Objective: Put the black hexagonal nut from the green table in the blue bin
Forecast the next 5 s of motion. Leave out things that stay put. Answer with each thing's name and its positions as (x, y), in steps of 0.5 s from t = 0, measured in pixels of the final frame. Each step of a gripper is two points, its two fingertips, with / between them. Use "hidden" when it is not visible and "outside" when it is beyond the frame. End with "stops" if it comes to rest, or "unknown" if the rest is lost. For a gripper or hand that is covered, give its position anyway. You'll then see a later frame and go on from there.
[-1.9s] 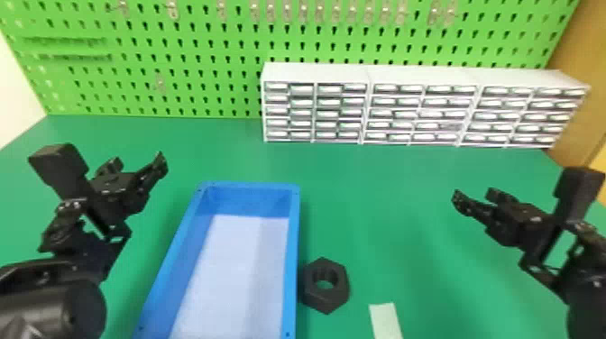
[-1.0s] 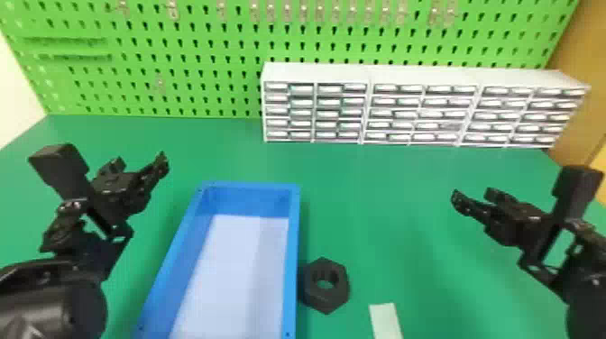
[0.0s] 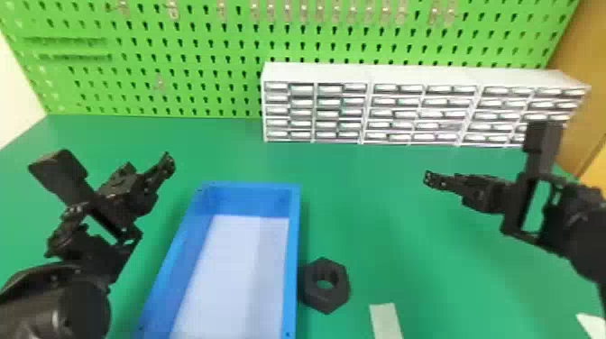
robot's left gripper: (136, 162)/(170, 153) (135, 163)/(170, 154) (135, 159)/(170, 151) (134, 159)/(170, 151) (132, 159)/(168, 151) (133, 154)/(169, 147) (136, 152)/(172, 144) (135, 149)/(171, 141) (131, 141)/(167, 132) (135, 141)/(170, 132) (137, 143)/(172, 134)
robot's right gripper: (423, 175)/(449, 177) (421, 185)/(453, 185) (389, 207)/(421, 202) (376, 224)/(409, 215) (365, 243)/(397, 233) (369, 254)/(401, 240) (362, 249)/(392, 234) (344, 250)/(374, 233) (346, 248)/(375, 229) (353, 269)/(381, 251) (349, 274)/(377, 256)

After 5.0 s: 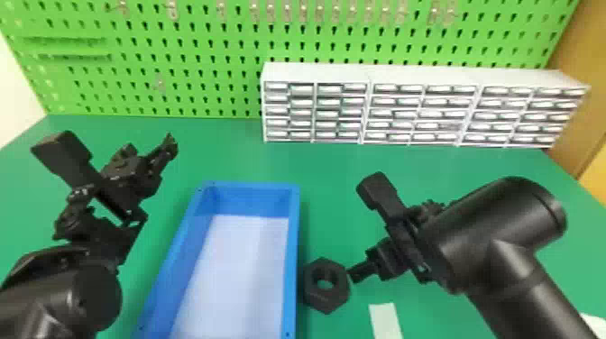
black hexagonal nut: (326, 285) (326, 285) (326, 285) (326, 285) (326, 285) (327, 286) (333, 287) (338, 288) (342, 286) stops
robot's right gripper: (349, 274)/(377, 256) (337, 272)/(364, 252) (334, 273)/(360, 253) (330, 276)/(355, 256) (332, 274)/(357, 254) (332, 277)/(357, 256) (334, 279)/(359, 258) (341, 280)/(365, 260) (342, 278)/(360, 262) (344, 275)/(353, 268) (344, 275)/(353, 267)

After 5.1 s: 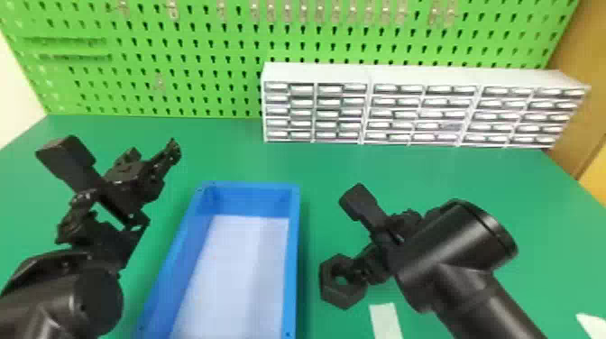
black hexagonal nut: (343, 281) (350, 269) (361, 234) (362, 196) (363, 158) (351, 131) (301, 144) (263, 170) (252, 190) (241, 210) (247, 221)
robot's right gripper: (345, 274)/(353, 267) (351, 261)/(359, 254) (362, 227)/(370, 220) (361, 189)/(371, 182) (370, 147)/(381, 140) (359, 119)/(371, 112) (306, 134)/(317, 130) (262, 163)/(273, 159) (241, 181)/(251, 176) (239, 186)/(256, 177) (235, 192)/(260, 178)

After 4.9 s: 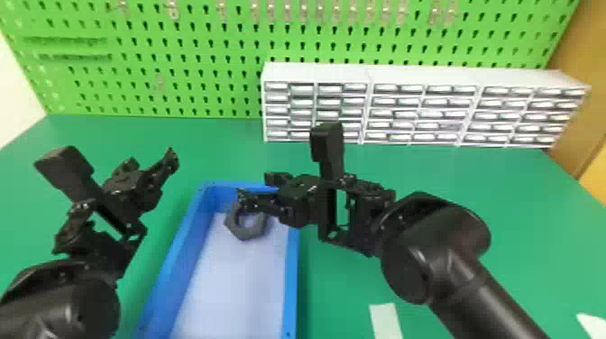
black hexagonal nut: (246, 219) (249, 232) stops
robot's left gripper: (139, 157)/(174, 149) (138, 157)/(173, 148) (137, 157)/(171, 149) (133, 159)/(168, 150) (130, 159)/(165, 150) (123, 165)/(158, 156) (123, 175)/(156, 167) (121, 178)/(154, 170) (134, 173)/(168, 169) (140, 159)/(177, 159) (152, 153)/(188, 152)
robot's right gripper: (235, 191)/(259, 178) (246, 183)/(270, 170) (301, 168)/(325, 157) (365, 159)/(392, 149) (425, 167)/(455, 161) (473, 185)/(503, 183) (483, 207)/(509, 210) (484, 210)/(511, 214) (483, 190)/(510, 193) (459, 189)/(483, 190) (452, 187)/(476, 188)

